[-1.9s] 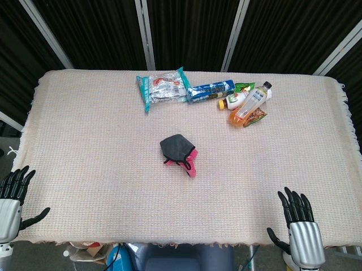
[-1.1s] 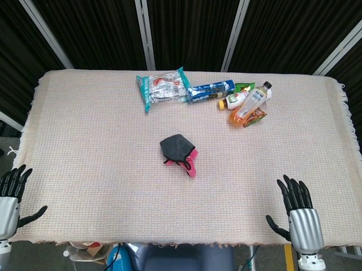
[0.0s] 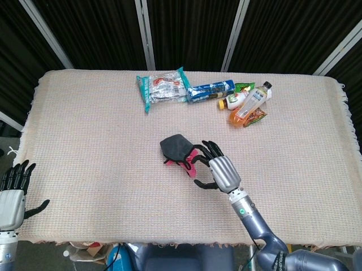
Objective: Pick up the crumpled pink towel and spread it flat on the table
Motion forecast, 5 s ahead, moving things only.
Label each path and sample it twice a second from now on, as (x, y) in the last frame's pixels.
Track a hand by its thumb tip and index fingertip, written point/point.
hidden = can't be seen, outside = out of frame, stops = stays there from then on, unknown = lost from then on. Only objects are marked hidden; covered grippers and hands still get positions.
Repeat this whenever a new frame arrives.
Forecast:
right hand: (195, 181)/(192, 163) (184, 174)/(187, 155) (185, 170)/(187, 154) (188, 165)/(186, 156) (192, 161)/(189, 152) (193, 159)/(190, 151) (193, 158)/(190, 151) (192, 162)/(188, 153) (189, 169)/(186, 159) (185, 173)/(187, 161) (186, 171)/(186, 161)

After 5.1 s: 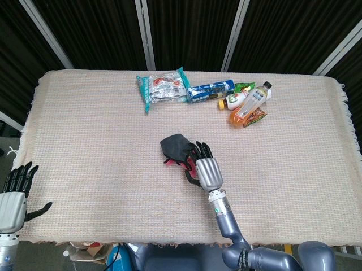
pink and grey towel: (179, 153) (179, 153) (179, 153) (179, 153) (179, 153) (179, 154) (178, 156) (177, 151) (176, 142) (167, 134) (166, 133)
left hand: (51, 203)/(38, 166) (53, 203)/(40, 166) (52, 203)/(39, 167) (52, 203)/(39, 167) (53, 204)/(40, 167) (52, 204)/(39, 168) (57, 202)/(44, 165) (68, 193)/(56, 156) (90, 180)/(80, 142) (105, 172)/(94, 134) (118, 154)/(107, 121)
right hand: (186, 171)/(186, 160) (186, 168)/(186, 159) (185, 164)/(186, 158) (184, 163)/(186, 157) (183, 161)/(185, 156) (183, 161)/(185, 156) (183, 155)/(184, 150) (182, 128)/(182, 124) (173, 111)/(172, 107) (165, 110)/(164, 104) (166, 110)/(164, 105)

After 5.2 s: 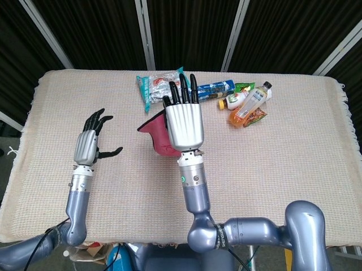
pink and grey towel: (165, 133) (166, 134) (168, 134) (169, 134) (169, 134) (171, 130) (173, 120) (182, 114) (191, 108) (193, 118) (189, 138)
left hand: (122, 148)/(112, 117) (135, 142)/(131, 118) (147, 141)/(145, 124) (149, 135)/(147, 125) (146, 130)/(145, 123) (144, 122)/(144, 115) (143, 101)/(142, 92) (151, 95)/(150, 85) (164, 93)/(163, 84) (170, 108)/(170, 100) (164, 136)/(164, 128)
right hand: (166, 111)/(165, 105) (168, 113)/(167, 107) (170, 112)/(169, 107) (172, 112)/(171, 107) (172, 113)/(171, 108) (179, 113)/(179, 108) (198, 112)/(198, 108) (213, 104)/(214, 100) (219, 95)/(220, 91) (220, 106)/(221, 102) (216, 136)/(216, 132)

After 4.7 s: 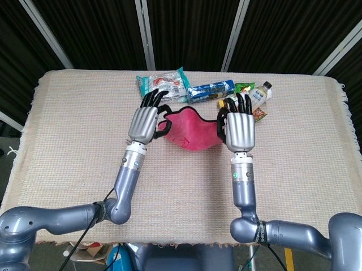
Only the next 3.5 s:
pink and grey towel: (192, 129) (187, 146) (185, 153) (183, 160) (181, 166) (180, 171) (179, 178) (179, 180)
left hand: (169, 121)/(170, 113) (160, 150)/(159, 141) (153, 168)/(153, 160) (150, 181)/(149, 174) (146, 190)/(147, 183) (144, 195)/(144, 188) (144, 210)/(149, 190) (141, 216)/(146, 180)
right hand: (219, 120)/(220, 115) (213, 151)/(213, 146) (217, 168)/(216, 163) (218, 180)/(218, 175) (215, 190)/(214, 185) (212, 197)/(211, 192) (213, 210)/(207, 186) (214, 217)/(208, 185)

